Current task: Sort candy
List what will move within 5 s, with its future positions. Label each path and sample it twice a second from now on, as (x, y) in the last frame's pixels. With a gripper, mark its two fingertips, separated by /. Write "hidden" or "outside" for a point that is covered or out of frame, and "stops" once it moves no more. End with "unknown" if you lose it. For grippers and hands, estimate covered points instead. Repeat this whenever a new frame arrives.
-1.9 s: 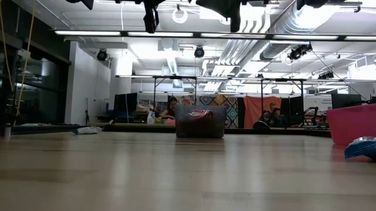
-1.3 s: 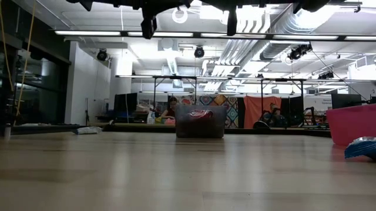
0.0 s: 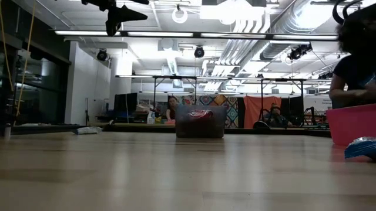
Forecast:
white and blue candy bar: (88, 130) (88, 130) (88, 130) (88, 130) (88, 130) (88, 130) (88, 130) (108, 102) (137, 61) (167, 20) (185, 57)
robot's left gripper: (147, 18)/(149, 5) (147, 18)/(149, 5) (147, 18)/(149, 5) outside (152, 4)/outside (97, 97)/(104, 96) (87, 124)/(93, 126) (90, 131)/(95, 132) (136, 60)/(136, 60) (179, 2)/(179, 1) (188, 8)/outside
robot's right gripper: outside outside outside outside outside/(202, 1) outside/(203, 12) outside/(203, 18) outside/(203, 13) outside stops

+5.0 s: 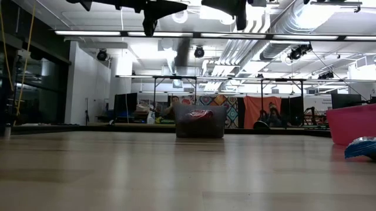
white and blue candy bar: (183, 52) (207, 138) (207, 138) (201, 94) (194, 51) (189, 17) (192, 23) (193, 28) (236, 42) (345, 75) hidden
robot's left gripper: (188, 7)/outside (180, 48)/(182, 38) (202, 107)/(211, 103) (197, 147)/(207, 147) (192, 94)/(192, 94) (179, 24)/(179, 24) (182, 34)/(182, 34) (182, 34)/(182, 34) (165, 34)/(165, 32) (133, 49)/(136, 44) (137, 45)/(141, 38)
robot's right gripper: outside/(202, 0) outside/(204, 9) outside outside outside (208, 1)/(212, 24) (190, 14)/(198, 35) (192, 21)/(195, 30) (205, 27)/(206, 27) (330, 64)/(330, 65) outside

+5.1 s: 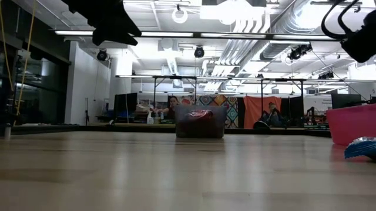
blue and silver candy bar: (363, 148) (363, 148) (363, 148) (362, 148) (357, 145) (334, 124) (270, 59) (245, 19) (317, 45) hidden hidden
robot's left gripper: (138, 44)/(141, 37) (138, 44)/(142, 37) (138, 44)/(142, 36) (139, 43)/(143, 35) (139, 43)/(142, 35) (139, 43)/(142, 35) (139, 42)/(143, 35) (154, 20)/(157, 11) (157, 29)/(160, 19) (158, 32)/(162, 23) (158, 32)/(162, 23)
robot's right gripper: outside outside outside/(344, 20) outside/(337, 120) (371, 161)/(324, 151) (313, 143)/(310, 142) (262, 61)/(261, 61) outside (317, 43)/(317, 44) (375, 83)/outside (367, 77)/outside

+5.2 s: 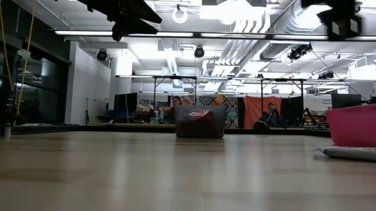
long white candy bar: (350, 153) (350, 153) (350, 153) (350, 153) (342, 140) (308, 84) (309, 68) (310, 52) hidden hidden hidden
robot's left gripper: (158, 32)/(162, 23) (158, 32)/(162, 23) (158, 33)/(162, 24) (157, 34)/(161, 26) (157, 34)/(161, 26) (159, 30)/(163, 21) (168, 3)/outside (168, 3)/outside (167, 7)/outside (166, 10)/outside (166, 11)/outside
robot's right gripper: (310, 0)/(314, 25) (309, 4)/(304, 28) (346, 94)/(335, 99) outside/(364, 141) outside (322, 94)/(322, 94) outside (256, 6)/(256, 6) outside outside (362, 23)/(375, 47)

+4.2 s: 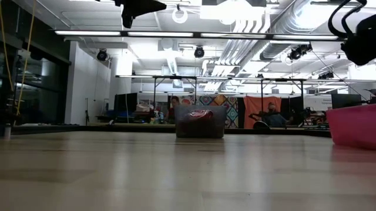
long white candy bar: hidden hidden hidden hidden hidden hidden hidden hidden (363, 54) (371, 77) hidden
robot's left gripper: (167, 7)/outside (166, 12)/(168, 0) (166, 11)/outside (166, 12)/outside (166, 13)/(168, 2) (165, 16)/(167, 5) (165, 16)/(167, 5) (166, 10)/outside stops
robot's right gripper: outside outside outside outside outside outside outside outside outside outside (357, 3)/(364, 21)

